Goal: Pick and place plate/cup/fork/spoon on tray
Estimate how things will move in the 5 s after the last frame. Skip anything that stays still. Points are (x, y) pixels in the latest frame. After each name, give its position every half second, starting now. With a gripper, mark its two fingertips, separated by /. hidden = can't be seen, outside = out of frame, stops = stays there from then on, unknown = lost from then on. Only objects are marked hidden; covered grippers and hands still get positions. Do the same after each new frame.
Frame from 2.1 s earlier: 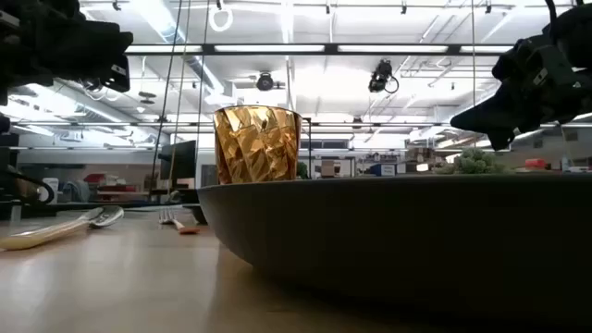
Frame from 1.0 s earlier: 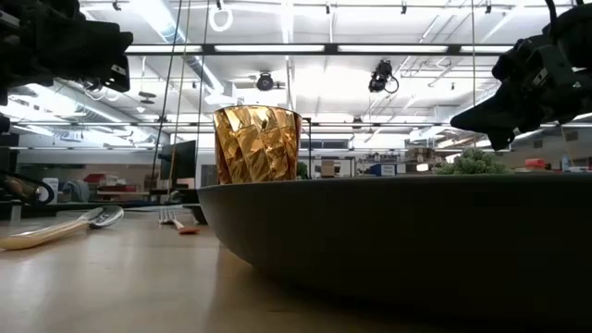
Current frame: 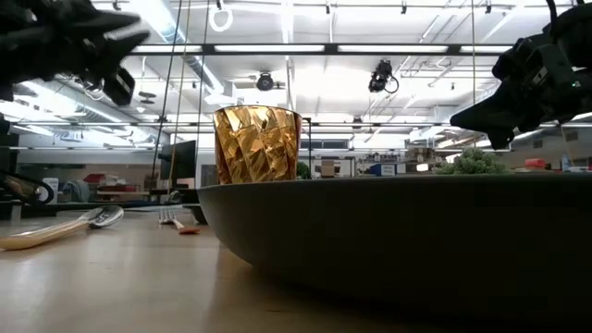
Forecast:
amber faceted cup: (258, 171) (258, 171) (258, 171) (258, 171) (258, 171) (255, 171) (265, 144) (302, 140) (346, 163) (381, 183) (377, 185)
left gripper: (140, 18)/(149, 34) (165, 62)/(176, 87) (226, 67)/(229, 98) (259, 109)/(242, 129) (255, 142)/(242, 151) (257, 154)/(245, 161) (262, 133)/(256, 136) (289, 132)/(285, 134) (329, 154)/(326, 154) (364, 169)/(360, 169) (373, 155)/(366, 156)
right gripper: (450, 120)/(450, 123) (450, 120)/(450, 123) (450, 120)/(450, 123) (449, 119)/(450, 121) (448, 115)/(449, 118) (448, 113)/(449, 116) (448, 113)/(449, 116) (447, 112)/(448, 114) stops

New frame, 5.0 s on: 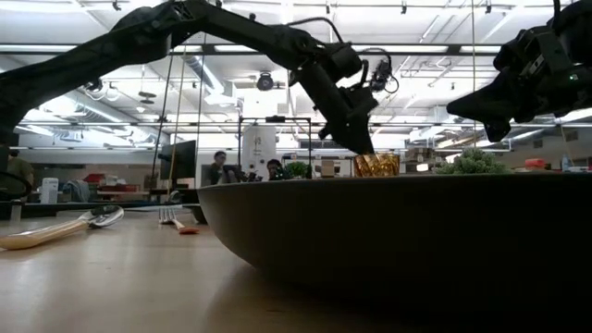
amber faceted cup: (377, 185) (377, 185) (381, 185) (394, 185) (398, 185) (402, 186) stops
left gripper: (373, 155)/(366, 156) (339, 159)/(334, 160) (360, 191)/(356, 191) (382, 183)/(378, 183) (388, 189)/(384, 189) (392, 198)/(388, 198) (389, 200)/(386, 200) (368, 191)/(364, 191) (336, 175)/(333, 175) (285, 159)/(282, 159) (231, 144)/(229, 144)

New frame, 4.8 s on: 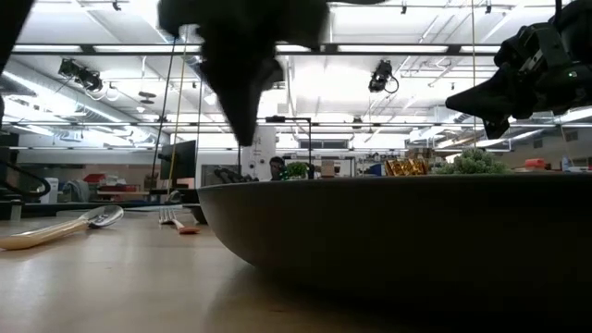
dark round plate: (435, 240) (435, 240) (435, 240) (435, 240) (435, 240) (427, 190) (420, 140) (406, 106) (376, 142) (380, 189) (381, 197)
left gripper: (247, 146)/(244, 146) (207, 141)/(205, 140) (209, 141)/(199, 149) (230, 155)/(210, 169) (265, 177)/(231, 196) (261, 174)/(236, 192) (256, 171)/(240, 188) (257, 163)/(250, 178) (287, 146)/(282, 155) (314, 176)/(309, 183) (310, 175)/(302, 180)

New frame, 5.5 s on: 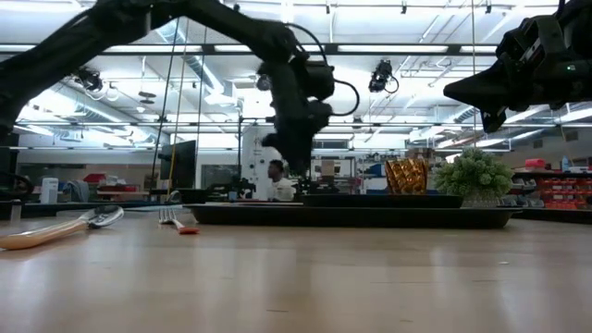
fork with red handle: (178, 223) (178, 223) (178, 223) (178, 223) (178, 223) (178, 223) (176, 223) (161, 223) (143, 220) (212, 208) (281, 197)
left gripper: (306, 173)/(295, 177) (269, 170)/(262, 171) (231, 166)/(228, 166) (190, 177)/(186, 177) (160, 166)/(186, 167) (155, 211)/(172, 212) (155, 223)/(183, 223) (156, 228)/(171, 228) (147, 221)/(152, 221) (214, 209)/(219, 208) (281, 196)/(287, 194)

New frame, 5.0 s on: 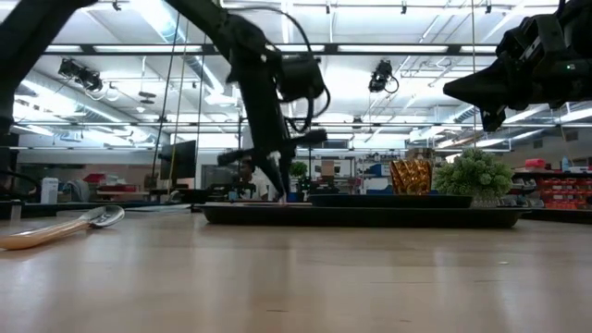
spoon with orange handle: (63, 228) (63, 228) (63, 228) (63, 228) (63, 228) (63, 228) (62, 228) (79, 212) (181, 154) (256, 175) (262, 204)
left gripper: (281, 196)/(287, 194) (255, 198)/(262, 198) (216, 188)/(228, 187) (175, 184)/(190, 183) (131, 189)/(147, 188) (87, 195)/(104, 192) (61, 220)/(97, 220) (80, 213)/(104, 217) (174, 153)/(190, 157) (255, 171)/(265, 170) (255, 204)/(265, 205)

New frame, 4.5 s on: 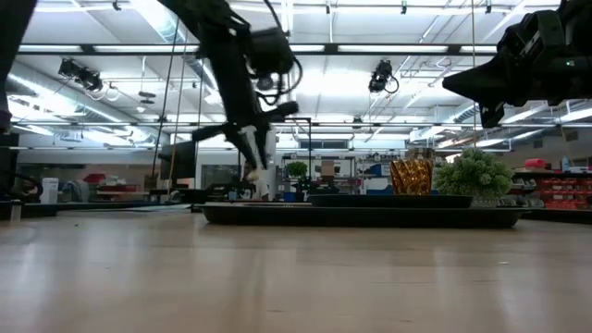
spoon with orange handle: (256, 175) (262, 204) hidden hidden hidden hidden hidden hidden hidden hidden hidden
left gripper: (255, 171)/(265, 170) (255, 204)/(265, 205) (246, 196)/(264, 194) (316, 142)/(320, 141) (384, 51)/(381, 53) outside outside (186, 19)/(183, 26) (155, 52)/(154, 55) (138, 75)/(137, 78) (134, 68)/(133, 71)

